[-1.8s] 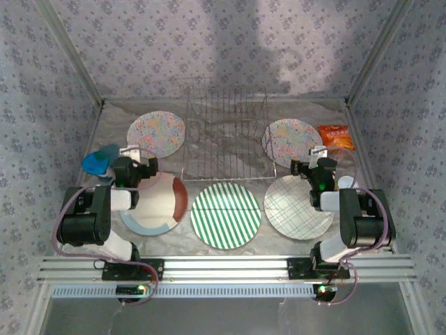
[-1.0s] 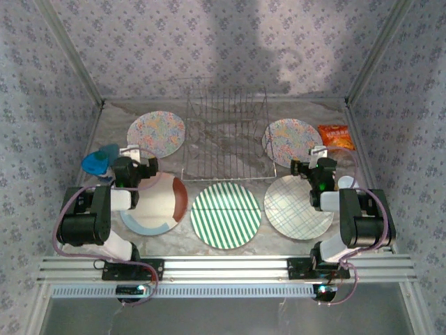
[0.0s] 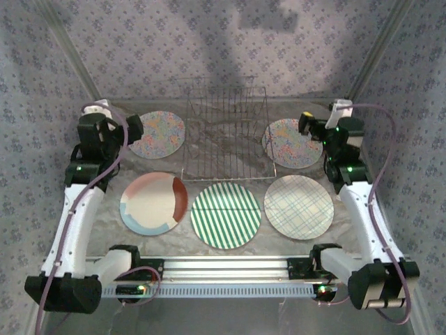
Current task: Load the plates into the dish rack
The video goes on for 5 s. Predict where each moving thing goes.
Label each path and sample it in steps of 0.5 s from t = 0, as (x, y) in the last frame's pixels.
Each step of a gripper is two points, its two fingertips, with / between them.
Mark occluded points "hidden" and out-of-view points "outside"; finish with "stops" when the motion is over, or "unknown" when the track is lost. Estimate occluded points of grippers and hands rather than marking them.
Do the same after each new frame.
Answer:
robot's left gripper: (105, 127)/(133, 119) (113, 141)/(129, 120) (129, 149)/(142, 129) (138, 155)/(148, 135) (142, 158)/(151, 138) (143, 159)/(151, 140) (144, 162)/(152, 142) (145, 160)/(152, 140) (146, 159)/(152, 139) (148, 157)/(153, 138) (149, 155)/(153, 138)
robot's right gripper: (306, 114)/(335, 117) (249, 91)/(278, 89) (218, 106)/(244, 102) (230, 115)/(255, 114) (232, 113)/(256, 113) (233, 114)/(258, 114) (235, 114)/(259, 115) stops

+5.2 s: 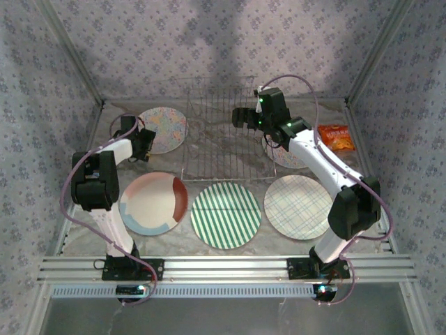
robot's left gripper: (149, 153)/(153, 138) (149, 152)/(153, 138) (150, 153)/(153, 139) (151, 152)/(153, 142) (153, 148)/(153, 147) (154, 144)/(154, 144) (149, 142)/(149, 142) (139, 137)/(139, 137) (138, 131)/(138, 131) (137, 134)/(137, 134) (137, 136)/(137, 136)
robot's right gripper: (237, 115)/(261, 116) (237, 115)/(261, 116) (237, 115)/(261, 116) (237, 114)/(262, 115) (237, 114)/(262, 115) (238, 114)/(262, 115) (237, 114)/(262, 115) (236, 114)/(260, 115) (204, 124)/(227, 114) (172, 153)/(187, 133) (158, 161)/(169, 141)

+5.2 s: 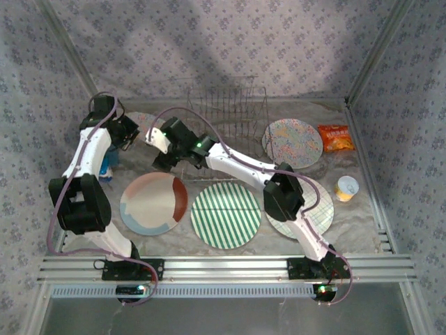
multicoloured squiggle-patterned plate: (153, 131) (153, 130) (153, 129) (152, 130) (152, 131) (151, 131) (147, 129) (142, 123) (148, 125) (163, 132) (173, 124)
robot's left gripper: (136, 135)/(136, 135) (136, 135)/(136, 134) (136, 136)/(136, 136) (137, 135)/(137, 135) (136, 133)/(136, 133) (131, 136)/(135, 127) (106, 138)/(115, 113) (101, 143)/(107, 117) (99, 133)/(100, 107) (118, 119)/(114, 93) (140, 127)/(140, 103)
robot's right gripper: (156, 161)/(166, 142) (152, 160)/(161, 143) (153, 154)/(159, 141) (157, 147)/(159, 142) (157, 145)/(157, 144) (157, 144)/(158, 143) (158, 144)/(158, 143) (153, 136)/(153, 136) (162, 132)/(163, 132) (179, 147)/(179, 146) (185, 142)/(184, 141)

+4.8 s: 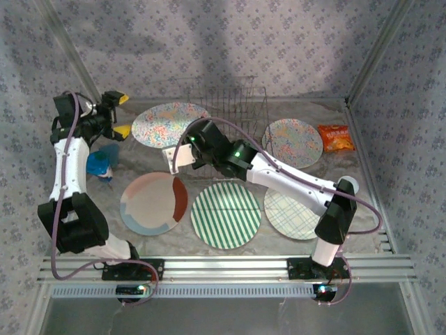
multicoloured squiggle-patterned plate: (171, 125) (176, 124) (178, 119) (178, 118) (178, 115) (177, 109) (175, 105) (179, 107) (188, 108) (190, 109) (192, 110)
robot's left gripper: (130, 125)/(127, 99) (150, 123)/(150, 107) (149, 112)/(149, 110) (149, 110)/(149, 109) (148, 110)/(148, 108) (146, 107)/(146, 106) (141, 100)/(141, 99) (143, 93)/(144, 92) (158, 87)/(158, 86) (161, 88)/(162, 87) (164, 91)/(164, 91)
robot's right gripper: (183, 143)/(183, 142) (187, 141)/(187, 141) (189, 137)/(189, 136) (191, 134)/(191, 133) (192, 134)/(192, 127) (195, 138)/(196, 116) (206, 124)/(217, 97) (261, 76)/(279, 80) (248, 102)/(257, 112) (233, 106)/(239, 113) (226, 111)/(229, 115)

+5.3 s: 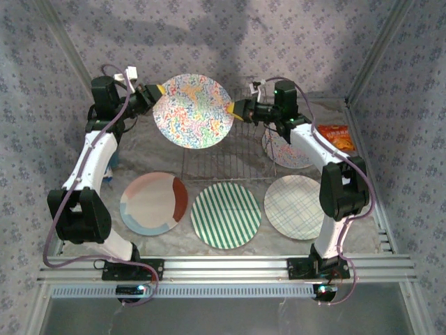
multicoloured squiggle-patterned plate: (193, 111) (194, 111) (200, 112) (210, 108) (226, 107) (242, 106) (259, 106) stops
robot's left gripper: (164, 91)/(164, 90) (163, 90)/(164, 89) (162, 93)/(166, 87) (157, 99)/(168, 88) (134, 99)/(154, 88) (126, 112)/(148, 102) (134, 117)/(158, 109) (135, 116)/(159, 109) (136, 119)/(160, 111) stops
robot's right gripper: (227, 110)/(227, 110) (228, 109)/(228, 109) (233, 109)/(233, 109) (243, 104)/(243, 104) (264, 100)/(264, 100) (280, 96)/(280, 96) (273, 99)/(273, 99) (272, 93)/(273, 93) (265, 98)/(266, 98) (264, 100)/(264, 100) (263, 101)/(264, 101)

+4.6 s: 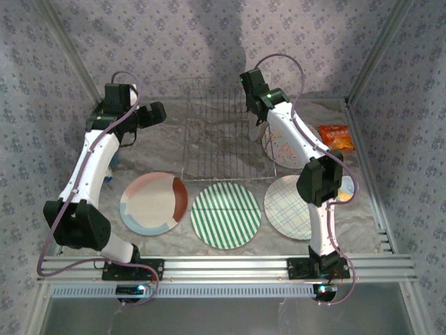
robot's left gripper: (137, 121)/(160, 113) (137, 121)/(161, 112) (136, 120)/(160, 112) (135, 121)/(159, 113) (143, 139)/(166, 132) (141, 160)/(163, 150) (139, 193)/(159, 180) (158, 204)/(179, 195) (179, 203)/(202, 200) (182, 204)/(206, 202) (184, 204)/(207, 203)
robot's right gripper: (264, 100)/(264, 100) (262, 101)/(264, 101) (260, 93)/(272, 94) (263, 89)/(291, 91) (273, 120)/(296, 128) (257, 166)/(278, 172) (249, 197)/(271, 202) (252, 207)/(274, 215) (247, 209)/(268, 218) (243, 220)/(264, 228) (244, 218)/(264, 228)

